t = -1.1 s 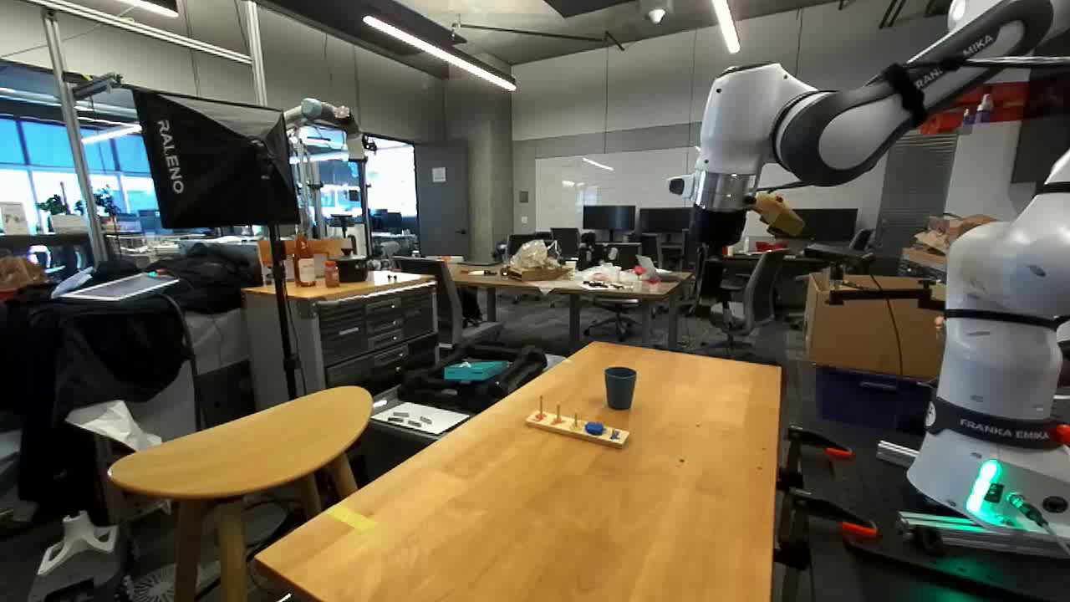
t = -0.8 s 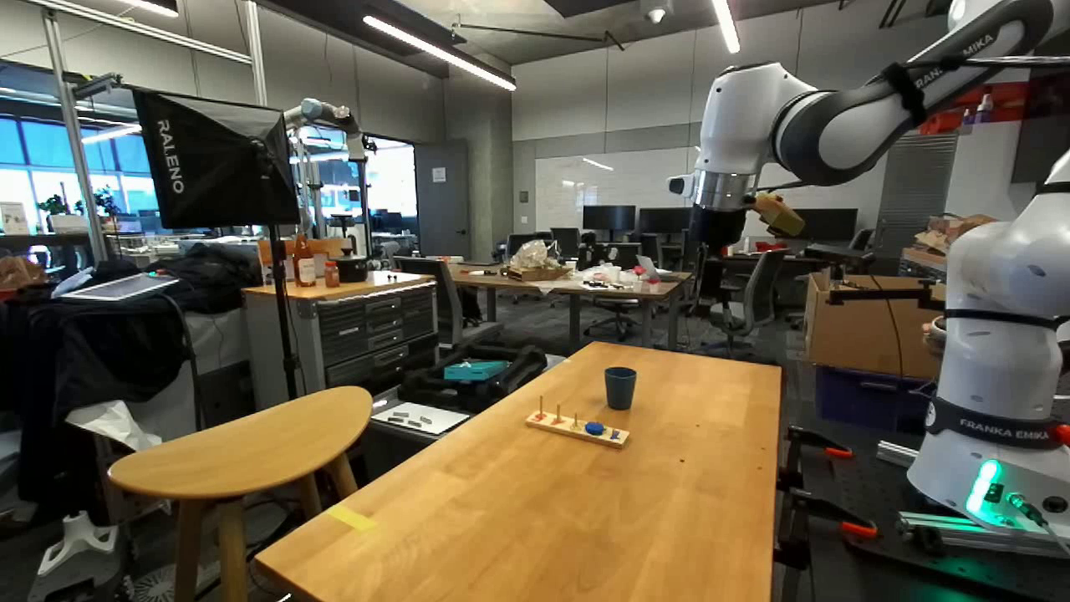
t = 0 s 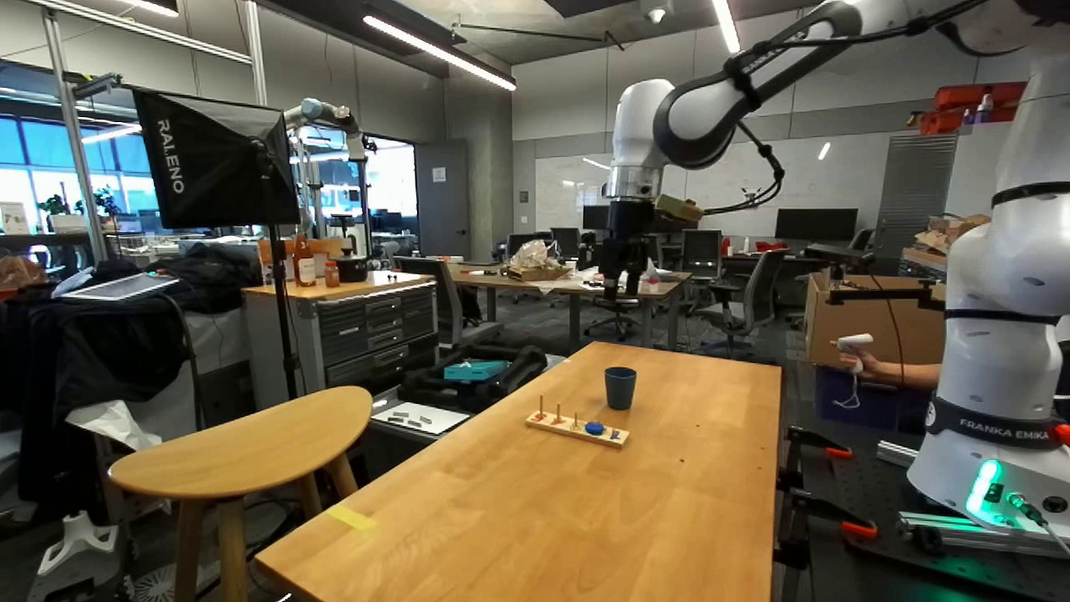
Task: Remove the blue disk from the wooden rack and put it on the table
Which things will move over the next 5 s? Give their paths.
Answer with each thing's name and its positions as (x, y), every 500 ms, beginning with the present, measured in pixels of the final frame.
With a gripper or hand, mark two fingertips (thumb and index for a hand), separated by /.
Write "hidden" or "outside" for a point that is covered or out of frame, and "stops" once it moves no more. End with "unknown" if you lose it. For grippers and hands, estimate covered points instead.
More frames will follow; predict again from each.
blue disk: (595, 428) (595, 428) (595, 428) (595, 428) (595, 428) (595, 428) (595, 428) (594, 423) (594, 405) (603, 392) (617, 408)
human hand: (853, 346)/(839, 348) (855, 345)/(841, 346) (856, 306)/(843, 307) (850, 291)/(838, 292) (840, 291)/(828, 293) (834, 291)/(823, 293) (837, 291)/(825, 292) (847, 287)/(835, 289) (859, 277)/(848, 280) (856, 306)/(846, 309) (854, 299)/(843, 302)
gripper: (631, 295)/(612, 301) (622, 348)/(597, 358) (620, 359)/(597, 371) (626, 397)/(605, 412) (617, 414)/(595, 429) (605, 419)/(581, 435) (600, 424)/(582, 435) (599, 423)/(587, 430) (599, 406)/(587, 413) (610, 385)/(597, 391) (619, 385)/(601, 393)

